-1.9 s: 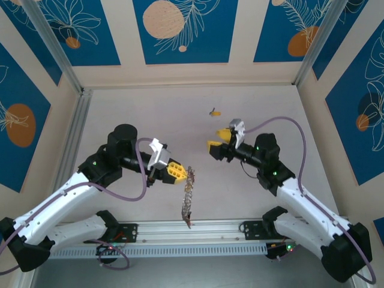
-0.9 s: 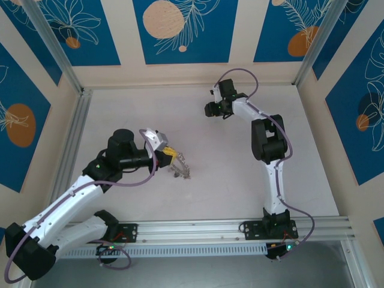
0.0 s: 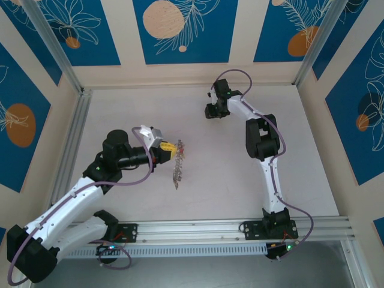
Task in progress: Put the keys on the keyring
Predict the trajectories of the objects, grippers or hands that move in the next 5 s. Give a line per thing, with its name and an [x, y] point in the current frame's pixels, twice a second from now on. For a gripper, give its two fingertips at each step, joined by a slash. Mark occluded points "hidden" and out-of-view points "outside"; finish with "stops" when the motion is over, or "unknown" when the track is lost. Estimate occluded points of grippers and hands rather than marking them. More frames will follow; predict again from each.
large metal keyring with keys: [178, 163] [177, 161] [179, 163] [179, 166] [175, 166] [175, 171] [178, 181] [179, 189] [184, 188] [182, 185] [180, 186]
yellow-headed key: hidden hidden hidden [206, 115] [199, 134] [190, 162] [188, 172] [187, 180] stops
robot's left gripper: [176, 148]/[176, 148] [176, 148]/[176, 148] [175, 149]/[175, 149] [175, 149]/[175, 149] [169, 149]/[169, 149] [176, 164]/[176, 164] [179, 172]/[179, 172] stops
robot's right gripper: [208, 115]/[215, 114] [211, 115]/[214, 115] [212, 115]/[213, 115] [213, 119]/[214, 119] [196, 125]/[196, 125] [195, 162]/[195, 162] [189, 175]/[189, 174] [186, 175]/[186, 174] [188, 172]/[188, 172] [185, 172]/[185, 172] [187, 175]/[187, 174]

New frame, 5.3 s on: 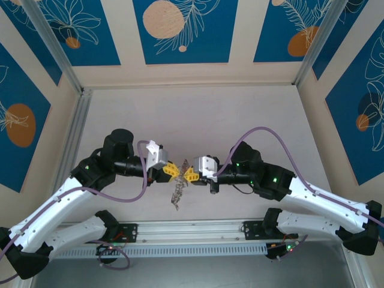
yellow-headed key: [185, 179] [186, 178] [186, 178] [185, 179] [185, 179] [184, 179] [183, 179] [183, 178] [183, 177] [182, 174] [183, 169]

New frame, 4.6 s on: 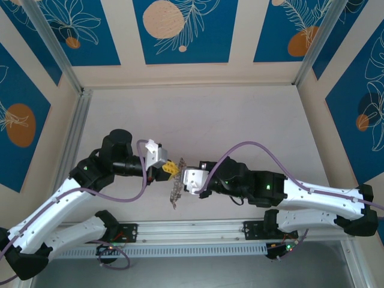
large metal keyring with keys: [178, 183] [179, 180] [180, 184] [180, 186] [181, 183] [182, 181] [181, 179] [182, 178] [184, 175] [182, 179] [182, 181]
robot's left gripper: [178, 172]/[178, 172] [179, 169]/[179, 169] [178, 169]/[178, 169] [177, 172]/[177, 172] [180, 172]/[180, 172] [181, 170]/[181, 170] [182, 166]/[182, 166] [179, 154]/[180, 158] [179, 160]/[180, 165] [177, 163]/[178, 167] [179, 167]/[179, 167]
robot's right gripper: [182, 173]/[182, 173] [183, 169]/[183, 168] [185, 169]/[186, 165] [198, 168]/[201, 158] [187, 177]/[188, 166] [184, 172]/[184, 165] [184, 167]/[184, 166] [186, 157]/[186, 157] [184, 163]/[184, 163] [181, 167]/[181, 167] [182, 168]/[182, 167]

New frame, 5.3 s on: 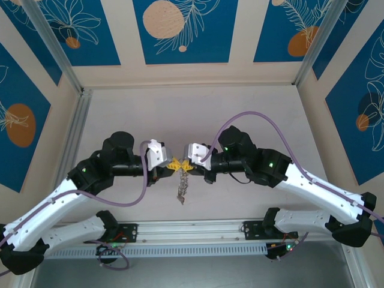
yellow-headed key: [184, 172] [185, 169] [185, 168] [186, 168] [187, 168] [187, 167] [186, 167] [185, 168] [187, 167] stops
robot's left gripper: [180, 166]/[180, 166] [182, 164]/[182, 164] [174, 161]/[176, 168] [181, 157]/[182, 160] [179, 163]/[181, 171] [177, 163]/[179, 171] [180, 159]/[181, 166] [183, 164]/[183, 164] [185, 163]/[185, 163] [186, 164]/[186, 164] [184, 161]/[184, 161]
robot's right gripper: [183, 167]/[183, 166] [184, 164]/[184, 164] [185, 164]/[185, 163] [186, 165]/[186, 165] [187, 163]/[187, 163] [187, 162]/[187, 162] [186, 163]/[186, 163] [185, 164]/[185, 164] [186, 164]/[186, 161] [187, 168]/[188, 157] [190, 172]/[191, 163]

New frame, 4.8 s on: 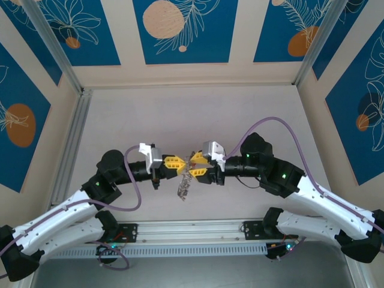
large metal keyring with keys: [187, 176] [185, 178] [179, 171] [184, 175] [178, 170] [187, 181] [185, 178] [183, 176] [183, 176] [185, 177] [186, 178]
yellow-headed key: [190, 166] [188, 166] [185, 168] [187, 169] [185, 170] [187, 172] [187, 170] [186, 170] [186, 171] [187, 172] [188, 173]
robot's right gripper: [190, 172]/[191, 161] [190, 169]/[191, 164] [189, 170]/[189, 170] [186, 173]/[186, 166] [192, 167]/[193, 157] [186, 164]/[187, 157] [185, 161]/[185, 160] [185, 160]/[185, 160] [183, 167]/[183, 167] [183, 170]/[183, 165] [189, 176]/[189, 170]

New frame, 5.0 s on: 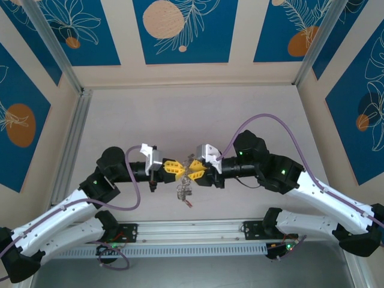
large metal keyring with keys: [186, 178] [188, 179] [190, 180] [188, 180] [188, 181] [190, 179] [187, 180] [183, 183] [183, 185] [185, 187] [184, 184]
robot's left gripper: [185, 170]/[185, 170] [187, 170]/[187, 170] [187, 169]/[187, 169] [186, 169]/[186, 169] [186, 170]/[186, 170] [183, 163]/[183, 168] [183, 165]/[184, 171] [184, 170]/[184, 170] stops
robot's right gripper: [189, 176]/[189, 170] [189, 176]/[189, 171] [189, 177]/[189, 169] [196, 172]/[196, 163] [188, 171]/[188, 166] [190, 167]/[190, 166] [187, 170]/[187, 169] stops

